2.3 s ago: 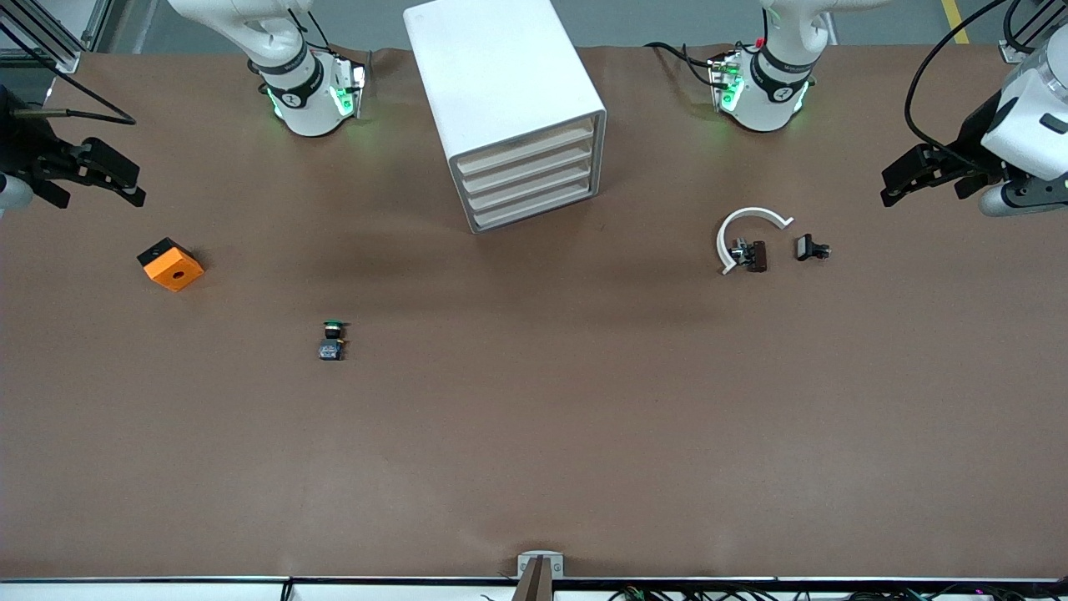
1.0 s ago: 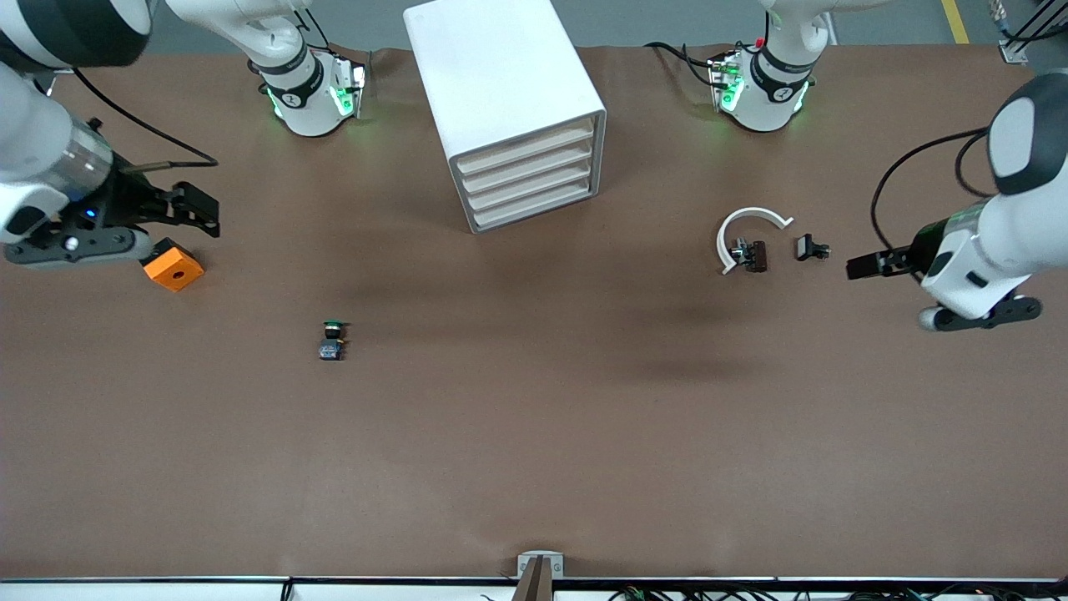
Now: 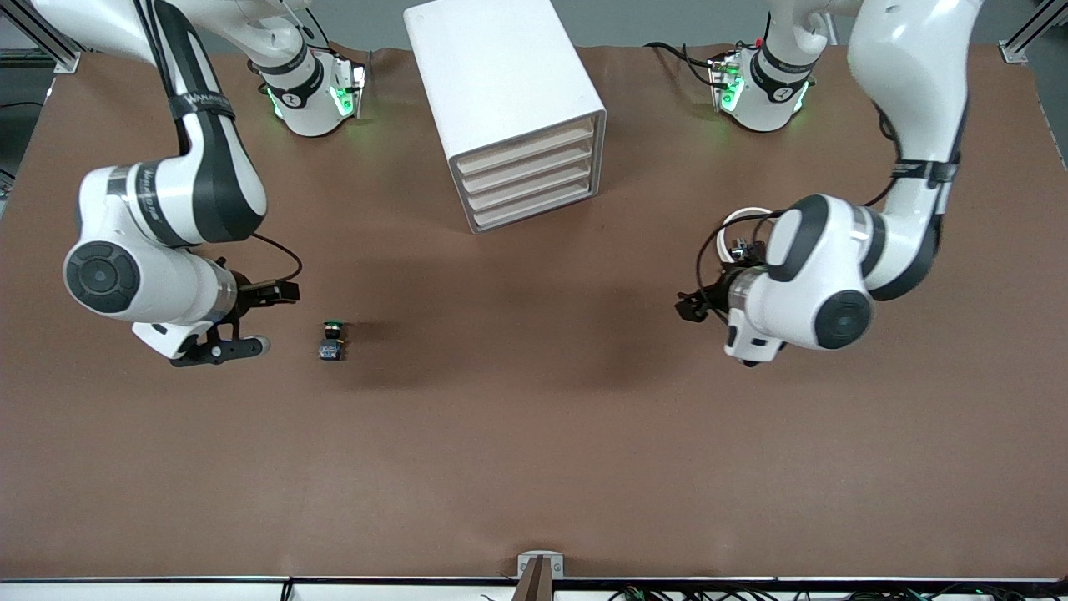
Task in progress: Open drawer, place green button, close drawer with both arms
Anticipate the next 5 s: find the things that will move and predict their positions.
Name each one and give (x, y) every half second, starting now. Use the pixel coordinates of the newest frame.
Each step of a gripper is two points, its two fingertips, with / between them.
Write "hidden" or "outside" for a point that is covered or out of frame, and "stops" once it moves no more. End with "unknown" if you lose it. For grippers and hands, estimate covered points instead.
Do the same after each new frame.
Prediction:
green push button: (332, 341) (332, 341) (332, 341) (332, 341) (332, 341) (333, 341) (334, 342) (337, 335) (341, 314) (389, 282) (454, 245)
robot's left gripper: (682, 297)/(722, 269) (636, 295)/(668, 261) (608, 289)/(620, 245) (564, 259)/(572, 217) (537, 232)/(538, 194) (540, 221)/(536, 186) (534, 211)/(531, 186) (524, 195)/(522, 178) (524, 189)/(523, 184) (527, 201)/(526, 196) (538, 231)/(537, 225)
robot's right gripper: (237, 305)/(290, 297) (268, 327)/(316, 323) (291, 338)/(335, 336) (303, 346)/(345, 345) (313, 344)/(346, 344) (321, 344)/(340, 344) (323, 346)/(341, 345) (326, 347)/(345, 346) (329, 321)/(349, 323) (364, 283)/(386, 289) (435, 242)/(454, 254)

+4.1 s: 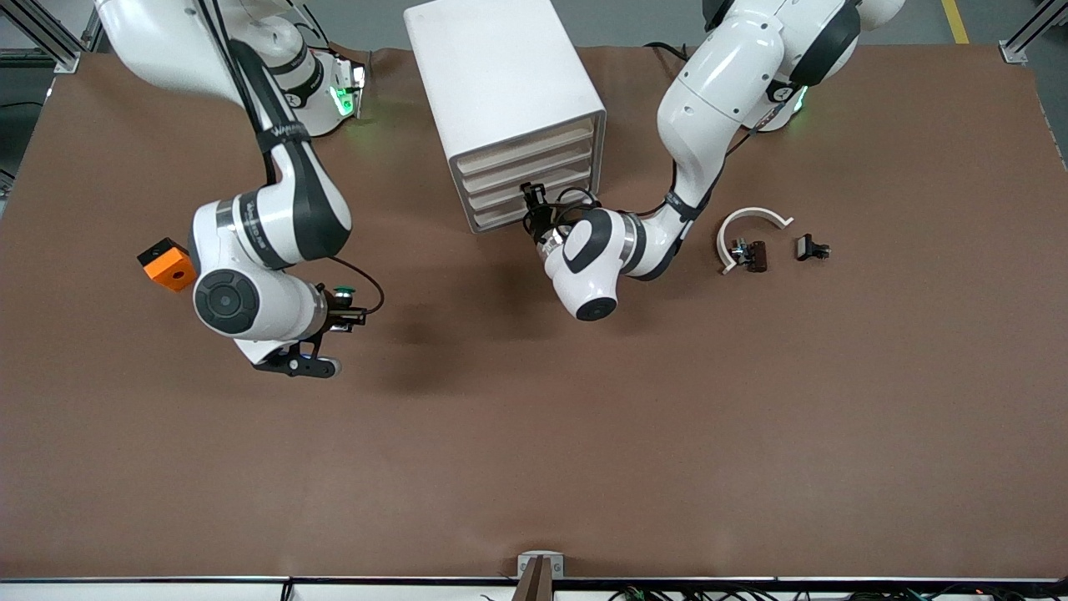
green push button: (342, 309) (407, 272) (472, 235) (505, 222) (521, 223) (537, 224) (539, 224) (539, 224) (539, 224) (539, 224) hidden
white cabinet drawer: (531, 194) (535, 201) (539, 208) (541, 212) (543, 214) (544, 217) (544, 217) (544, 217) (544, 217) (544, 217) (539, 208)
robot's left gripper: (524, 189)/(523, 184) (530, 210)/(530, 205) (540, 238)/(539, 233) (542, 263)/(540, 251) (562, 309)/(562, 268) (624, 322)/(634, 277) (665, 331)/(686, 288) (674, 336)/(711, 302) (637, 341)/(678, 315) (580, 316)/(620, 299) (548, 267)/(588, 256)
robot's right gripper: (333, 311)/(355, 314) (381, 273)/(403, 280) (457, 227)/(475, 241) (497, 212)/(511, 228) (520, 205)/(533, 220) (528, 213)/(541, 227) (530, 217)/(542, 232) (531, 214)/(545, 230) (522, 199)/(551, 233) (429, 165)/(473, 201) (249, 171)/(307, 187)

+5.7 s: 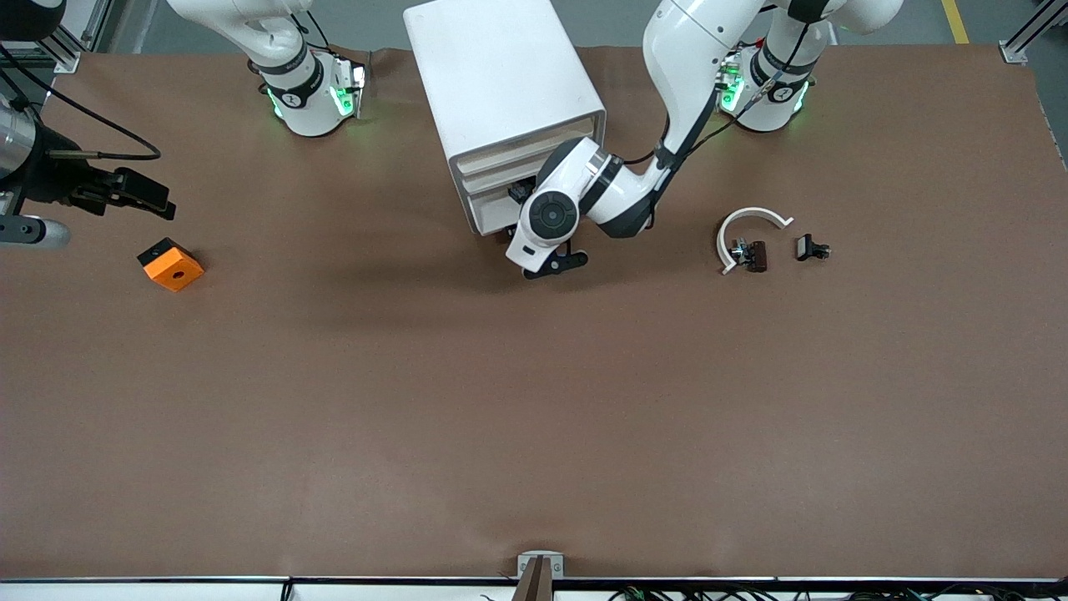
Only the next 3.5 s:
robot's left gripper: (517, 230)/(556, 220) (509, 209)/(548, 199) (514, 233)/(553, 219) (598, 312)/(640, 293) (692, 344)/(742, 330) (773, 317)/(832, 306) (867, 268)/(934, 264) (888, 215)/(957, 210)

